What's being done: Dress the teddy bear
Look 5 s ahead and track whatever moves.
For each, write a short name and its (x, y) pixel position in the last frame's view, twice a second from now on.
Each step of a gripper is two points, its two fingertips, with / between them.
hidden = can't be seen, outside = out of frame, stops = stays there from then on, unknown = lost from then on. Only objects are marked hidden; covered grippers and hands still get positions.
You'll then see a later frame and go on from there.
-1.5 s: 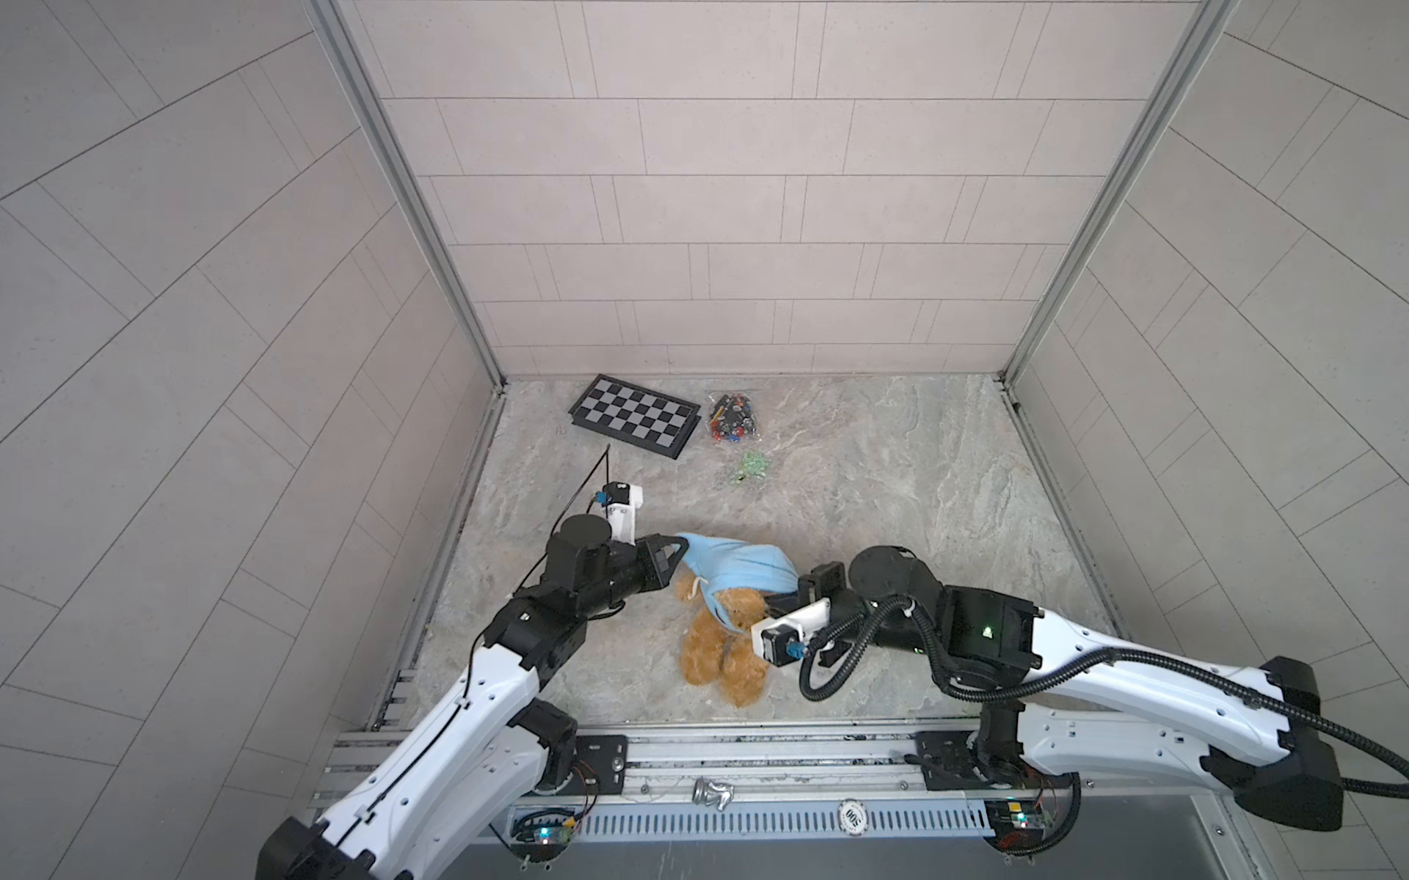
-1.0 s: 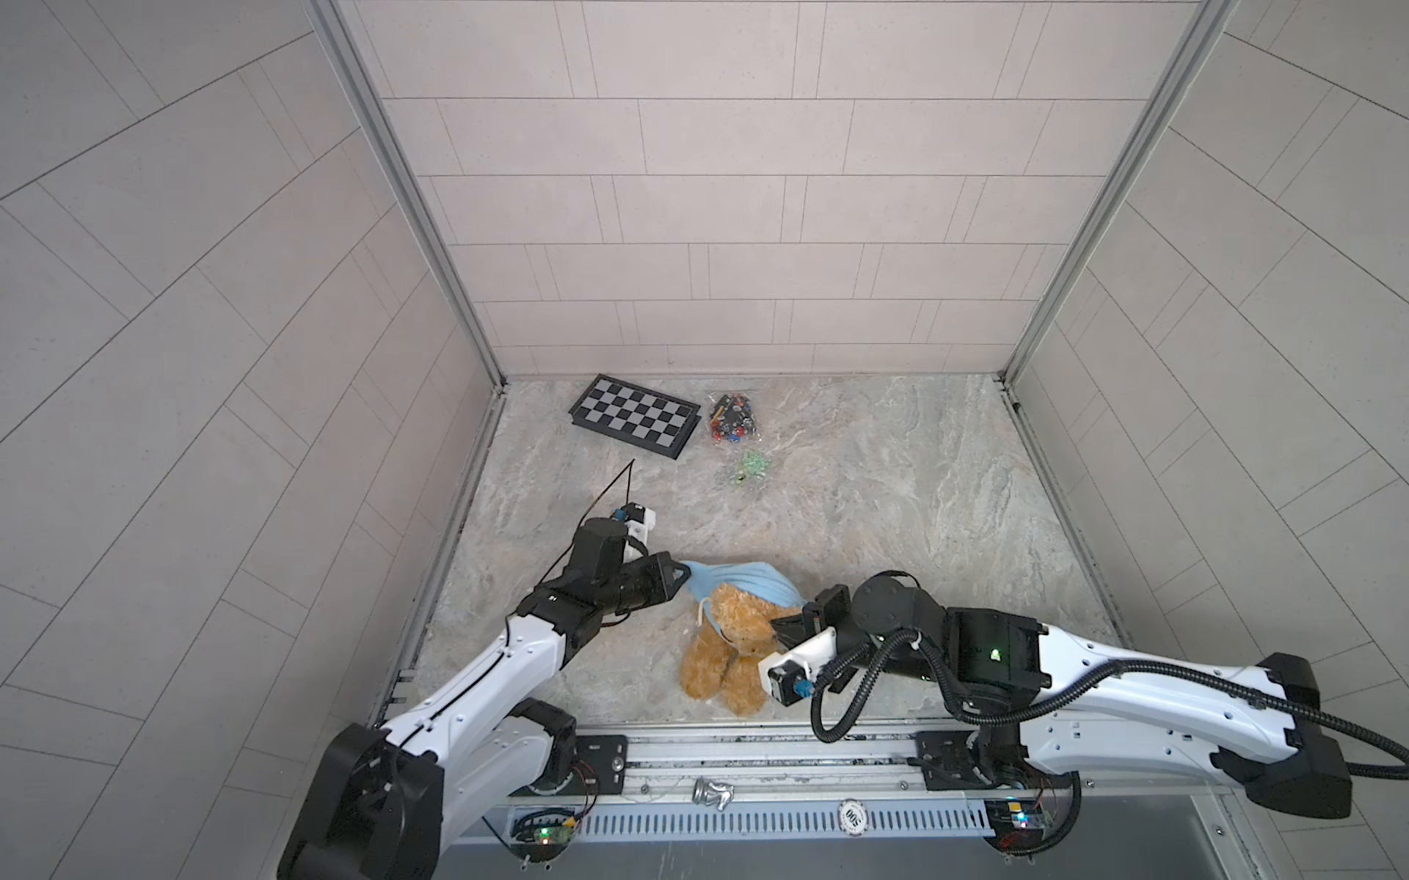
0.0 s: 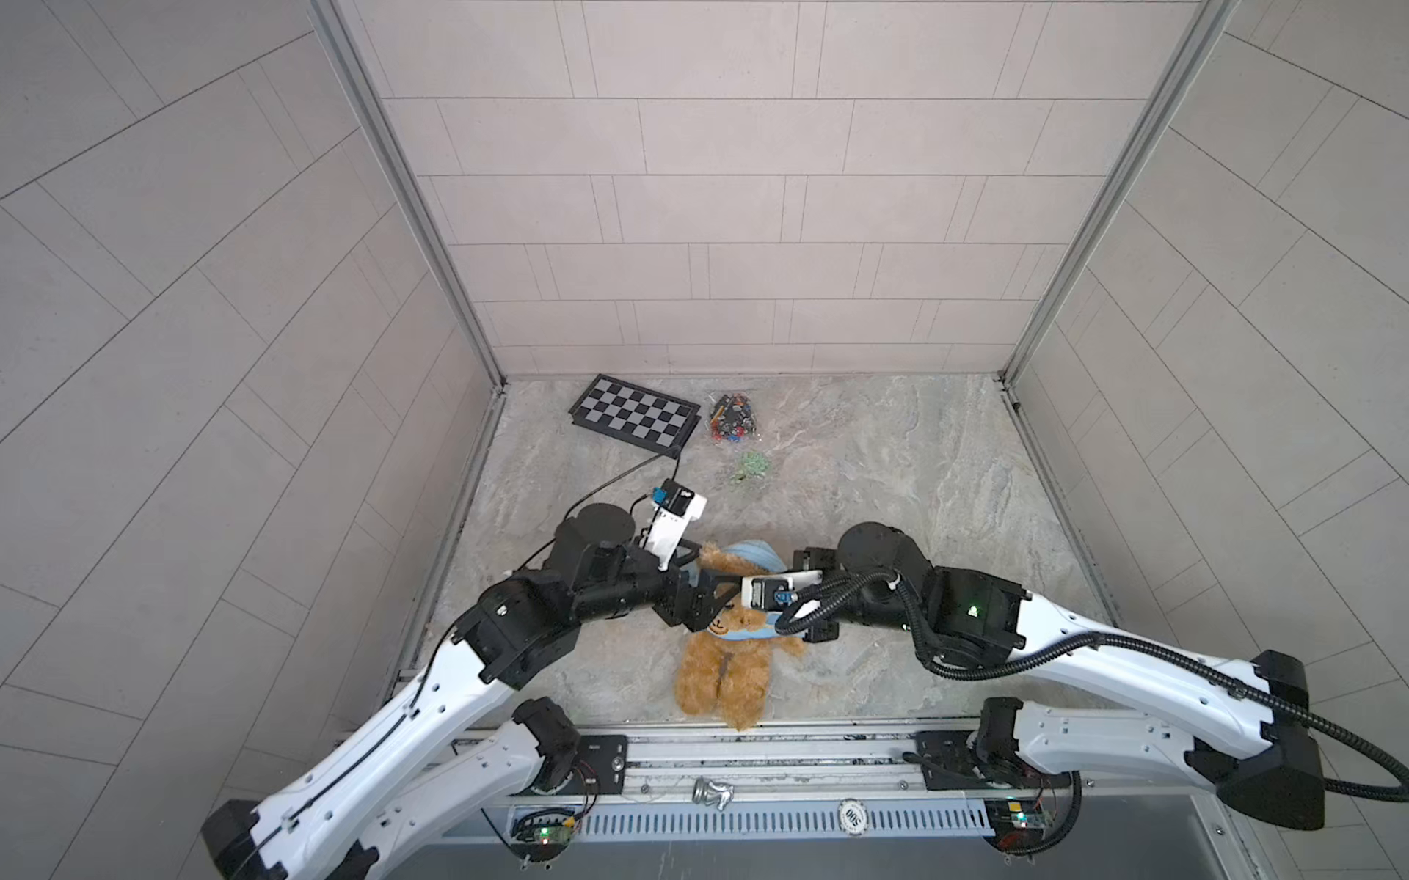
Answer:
brown teddy bear: (729, 634) (729, 631) (729, 629) (730, 627) (733, 623) (739, 616) (742, 614) (737, 608) (738, 598) stops
left gripper: (737, 579)/(729, 592) (737, 577)/(729, 590) (737, 576)/(729, 587) (723, 587)/(717, 596) (726, 585)/(720, 594) (724, 585)/(717, 594) (723, 585)/(717, 594) (720, 575)/(714, 585) (717, 556)/(709, 573) (718, 547)/(709, 566) (718, 541)/(709, 559)
right gripper: (757, 596)/(768, 625) (764, 594)/(775, 619) (771, 592)/(782, 614) (798, 567)/(786, 601) (788, 592)/(782, 603) (794, 570)/(791, 579) (796, 563)/(795, 572) (792, 567)/(790, 575) (792, 568)/(781, 599) (780, 570)/(771, 596) (764, 572)/(762, 583)

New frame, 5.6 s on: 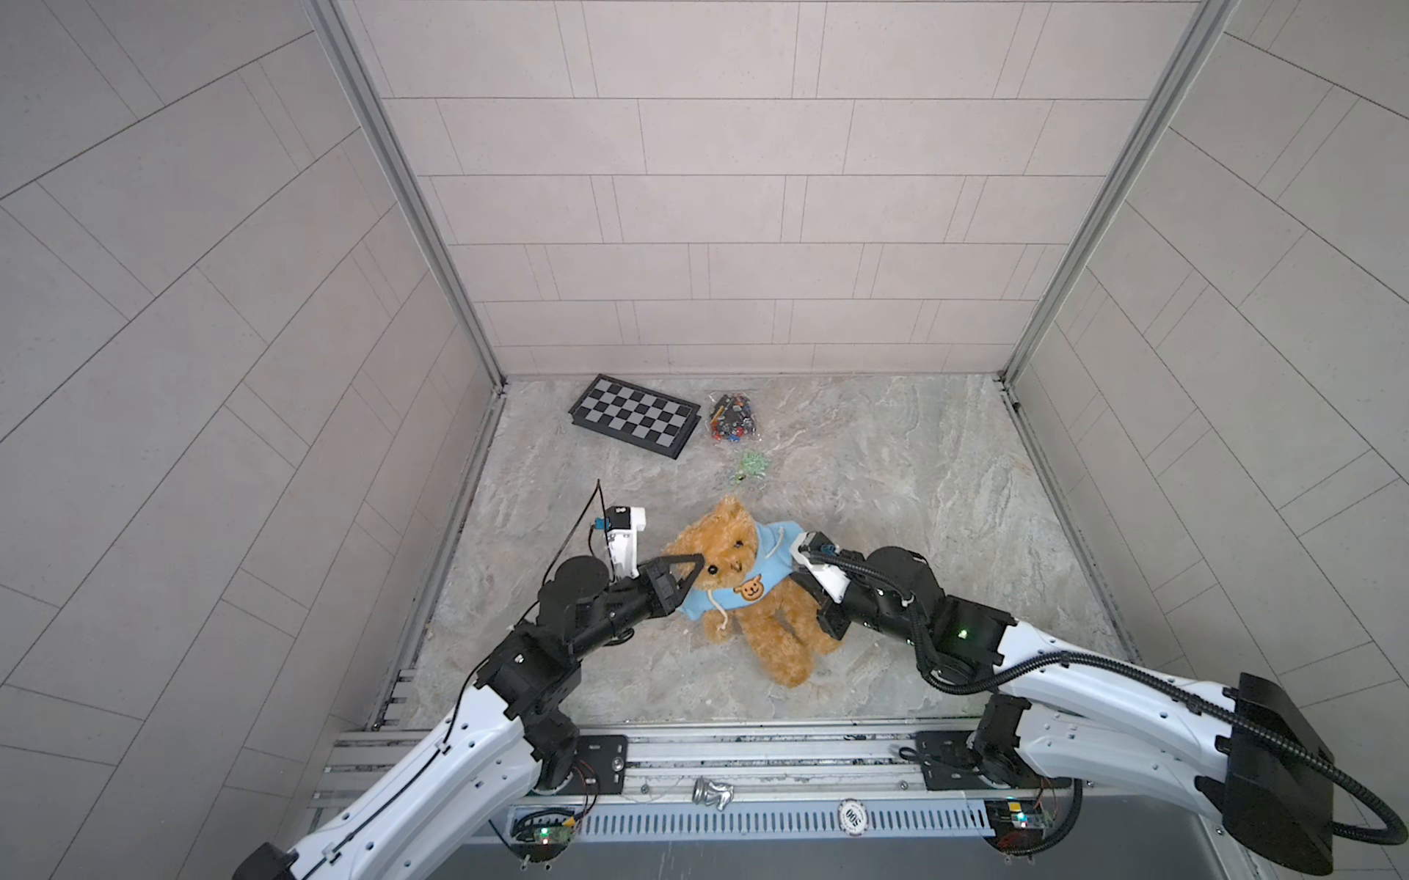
light blue hoodie: (744, 570) (738, 586) (735, 587) (733, 587) (732, 591) stops
left gripper: (702, 557)/(696, 572) (700, 571)/(694, 584) (699, 578)/(693, 595) (698, 585)/(692, 606) (701, 591)/(693, 615) (710, 595)/(700, 618) (712, 595)/(703, 617) (706, 592)/(699, 611) (704, 593)/(697, 608) stops
right gripper: (795, 563)/(790, 574) (791, 567)/(786, 578) (782, 574)/(781, 590) (772, 581)/(776, 602) (765, 584)/(772, 607) (762, 582)/(770, 601) (763, 577)/(770, 593) (769, 575)/(771, 589) (762, 576)/(758, 585) (739, 570)/(735, 579) (745, 593)/(742, 602)

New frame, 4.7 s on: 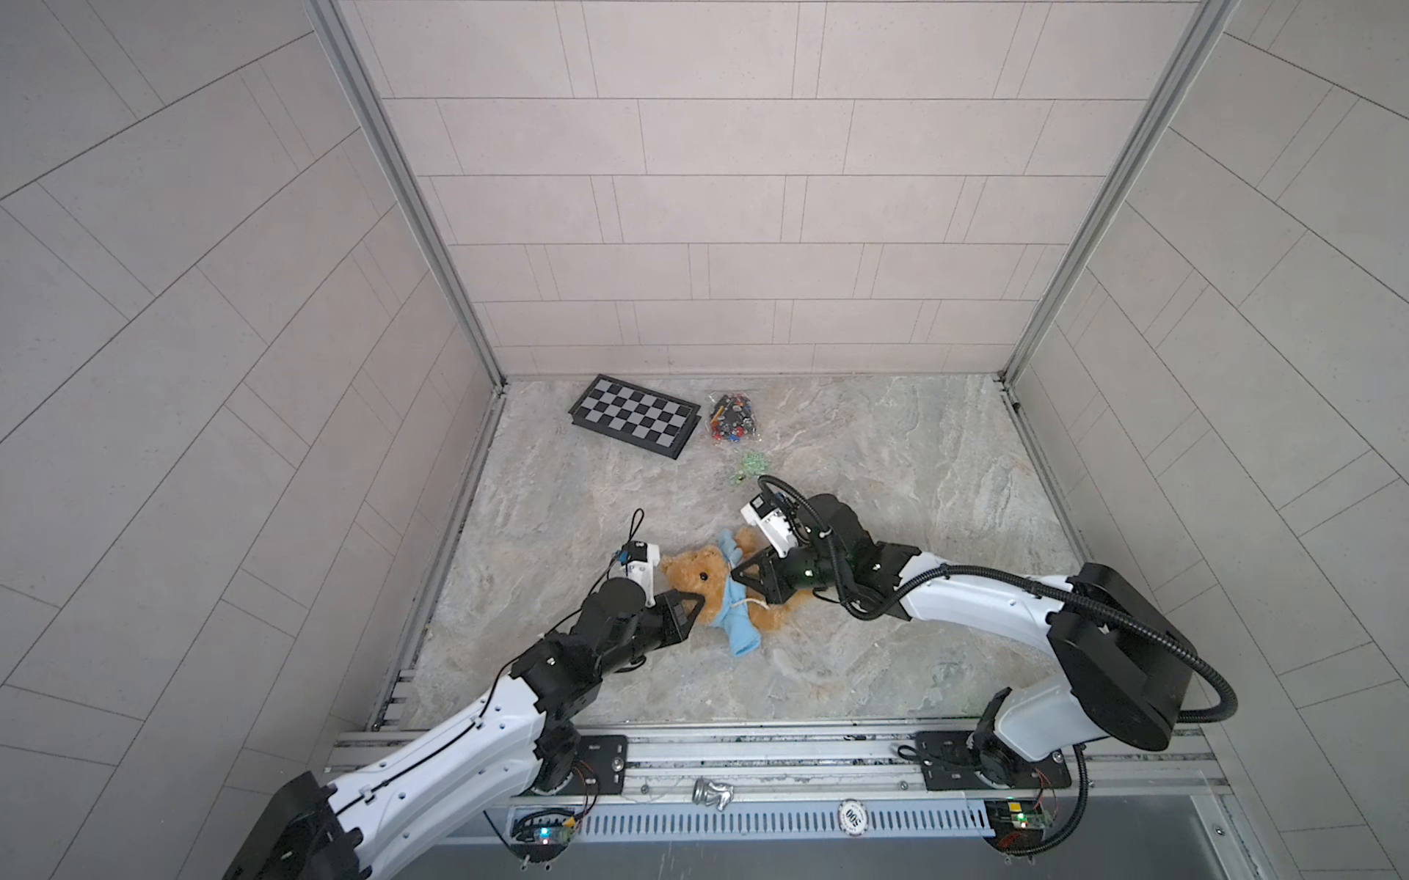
brown teddy bear: (744, 581) (751, 603) (753, 609) (762, 595) (771, 581) (764, 579) (767, 581) (780, 583) (790, 576) (794, 575) (810, 581)
light blue hoodie: (735, 590) (733, 609) (735, 614) (743, 612) (751, 609) (749, 609) (751, 600) (753, 580) (766, 559) (776, 560) (792, 565)
left gripper: (704, 596)/(698, 609) (687, 598)/(683, 609) (694, 601)/(687, 612) (713, 586)/(708, 596) (733, 572)/(729, 581) (737, 569)/(732, 582) (728, 554)/(721, 573) (719, 539)/(708, 565) (748, 591)/(738, 612) (771, 583)/(763, 606) (798, 595)/(789, 613)
right gripper: (735, 568)/(731, 576) (753, 616)/(751, 625) (753, 618)/(751, 627) (754, 614)/(749, 627) (755, 609)/(746, 627) (756, 605)/(753, 622) (764, 587)/(769, 608) (762, 545)/(763, 555) (774, 524)/(772, 533) (781, 524)/(781, 536) (797, 529)/(801, 544)

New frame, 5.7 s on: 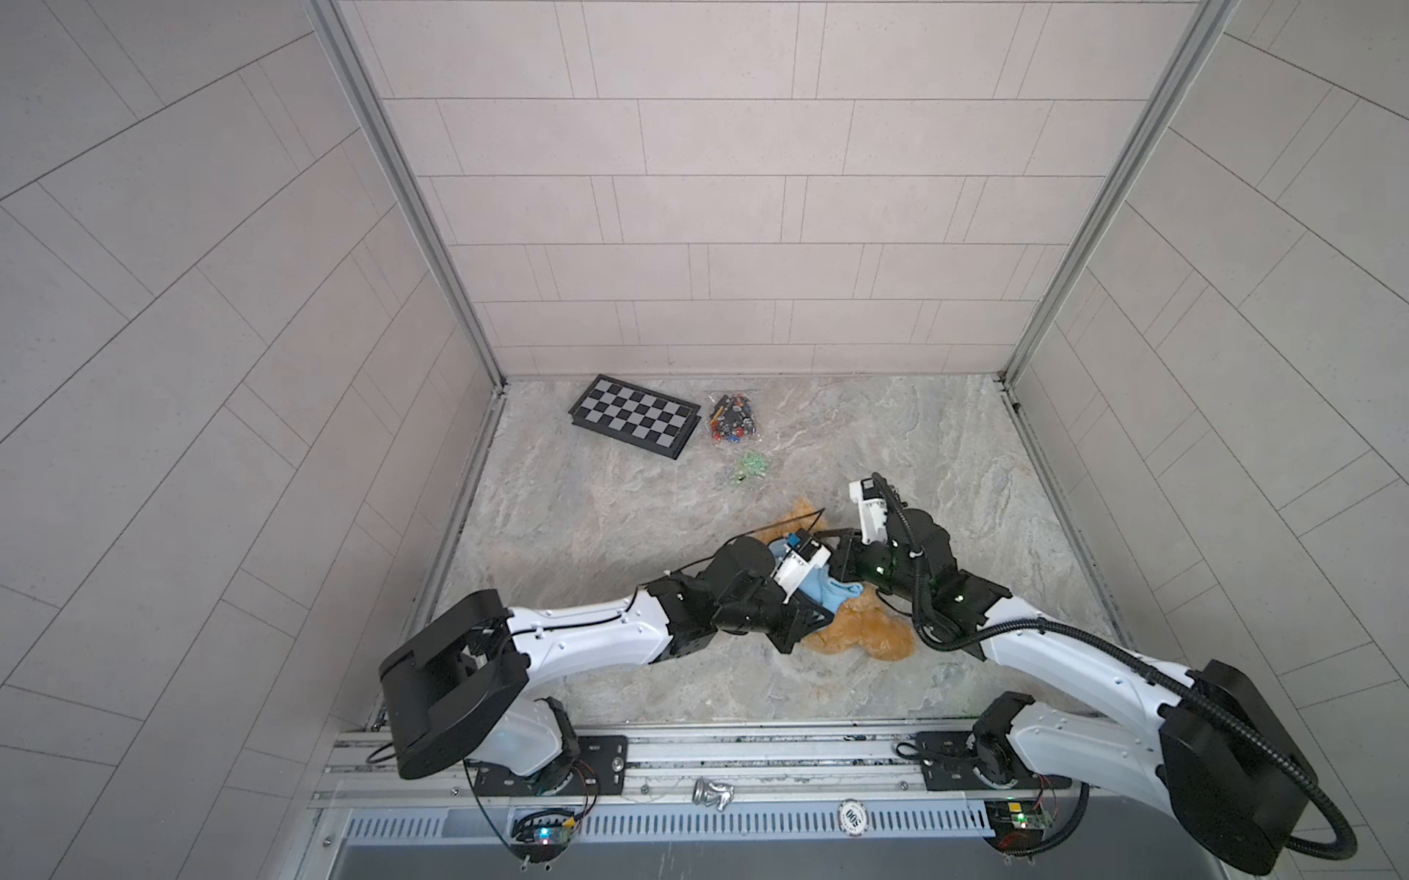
brown teddy bear: (832, 590) (834, 582) (837, 573) (839, 565) (834, 565) (829, 565) (816, 566) (784, 577) (770, 579) stops
light blue hoodie: (815, 572) (812, 559) (810, 546) (808, 532) (802, 534) (795, 536) (783, 540) (753, 557) (738, 560) (731, 557) (724, 559)
left gripper: (834, 612)/(826, 623) (819, 601)/(811, 612) (804, 590)/(796, 602) (788, 579)/(782, 592) (775, 567)/(767, 582) (761, 555)/(753, 571) (746, 546)/(736, 565) (719, 563)/(710, 584) (710, 568)/(703, 593) (708, 569)/(700, 593) (702, 579)/(694, 594)
right gripper: (821, 535)/(828, 554) (826, 519)/(831, 538) (830, 504)/(835, 521) (834, 488)/(839, 504) (830, 511)/(833, 526) (827, 534)/(828, 548) (823, 553)/(821, 566) (807, 561)/(802, 574) (790, 564)/(786, 577) (786, 557)/(784, 571) (786, 548)/(788, 561)

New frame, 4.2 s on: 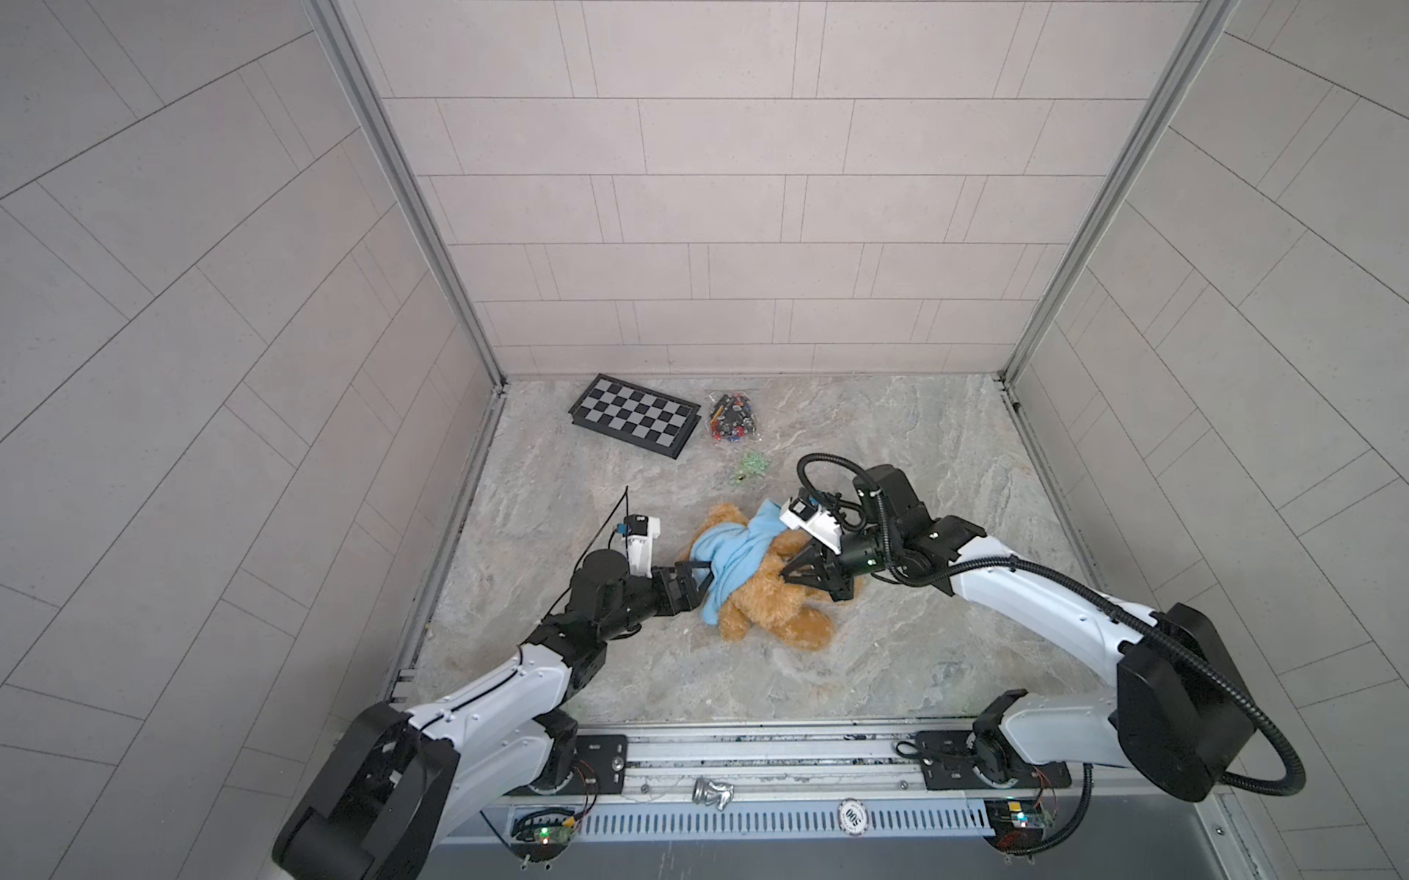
brown teddy bear: (766, 576) (762, 575) (760, 573) (762, 570) (766, 571) (776, 577) (779, 592) (781, 603) (780, 608) (772, 619) (761, 628)
light blue hoodie: (735, 557) (728, 558) (724, 557) (722, 552) (725, 550) (739, 555) (746, 571) (749, 583) (745, 588) (739, 596) (734, 606)
left gripper: (711, 563)/(704, 592) (706, 573)/(698, 593) (696, 576)/(688, 593) (687, 570)/(679, 589) (698, 563)/(692, 576) (711, 567)/(704, 580) (719, 585)/(711, 600) (724, 597)/(715, 613) (724, 600)/(715, 617) (711, 593)/(705, 612) (696, 588)/(693, 606)
right gripper: (786, 563)/(782, 576) (786, 554)/(786, 567) (784, 544)/(787, 557) (781, 537)/(783, 550) (781, 539)/(783, 550) (784, 543)/(785, 556) (771, 562)/(771, 574) (761, 577)/(758, 588) (752, 586)/(750, 595) (751, 611)/(748, 620) (752, 642)/(750, 650)

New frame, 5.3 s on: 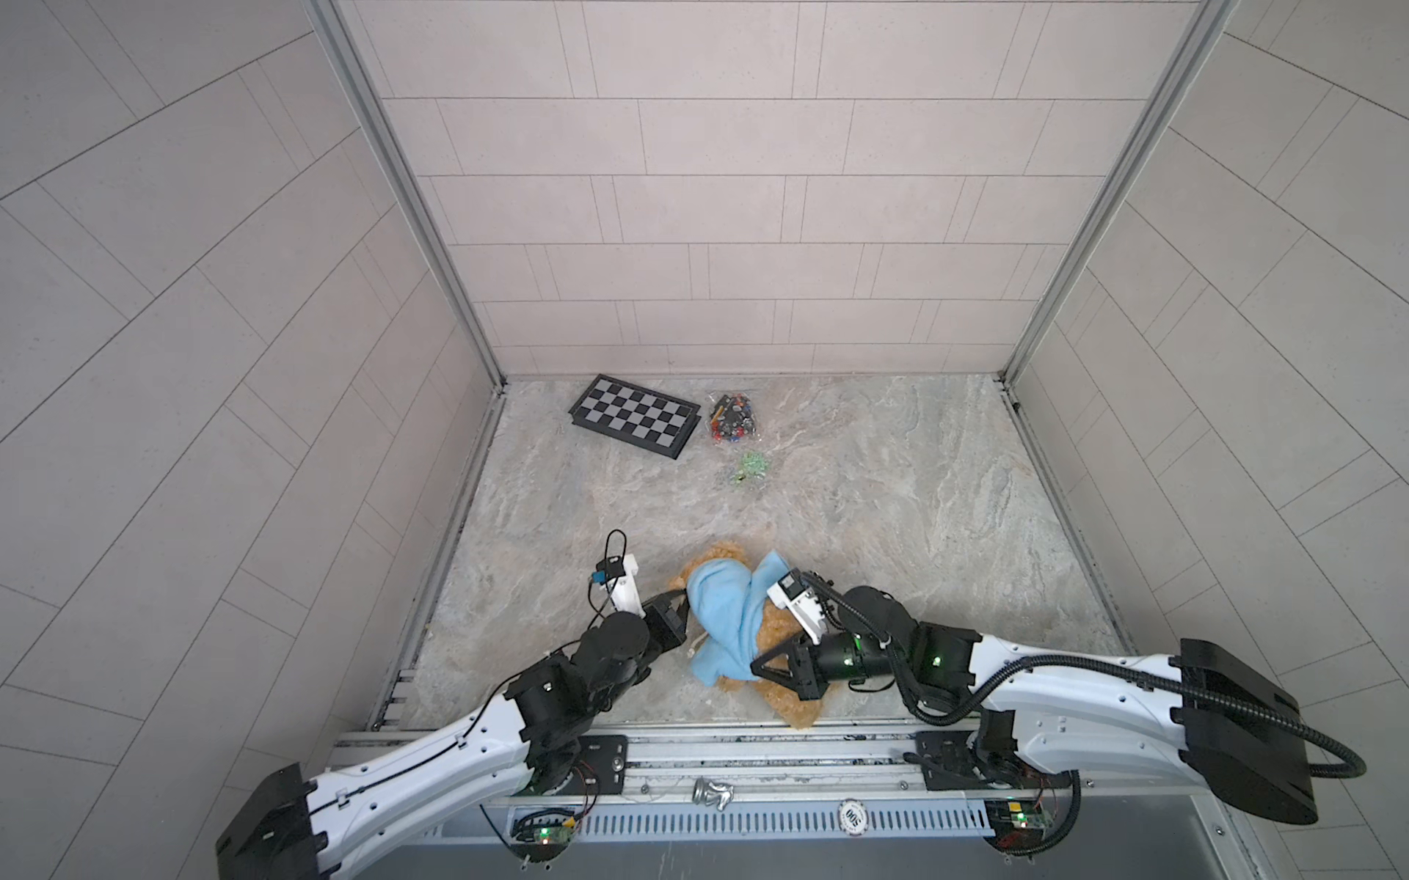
brown teddy bear: (753, 629) (752, 632) (755, 634) (752, 621) (750, 608) (754, 609) (754, 604) (752, 596) stops
light blue hoodie: (733, 614) (741, 612) (743, 613) (727, 598) (716, 586) (724, 589) (719, 587) stops
right gripper: (753, 660)/(753, 669) (791, 649)/(791, 658) (797, 639)/(797, 648) (777, 595)/(778, 604) (760, 575)/(762, 584) (762, 576)/(764, 585) (784, 560)/(779, 576) (794, 572)/(780, 601) (754, 609)/(745, 633) (746, 593)/(740, 604) (746, 592)/(740, 603)

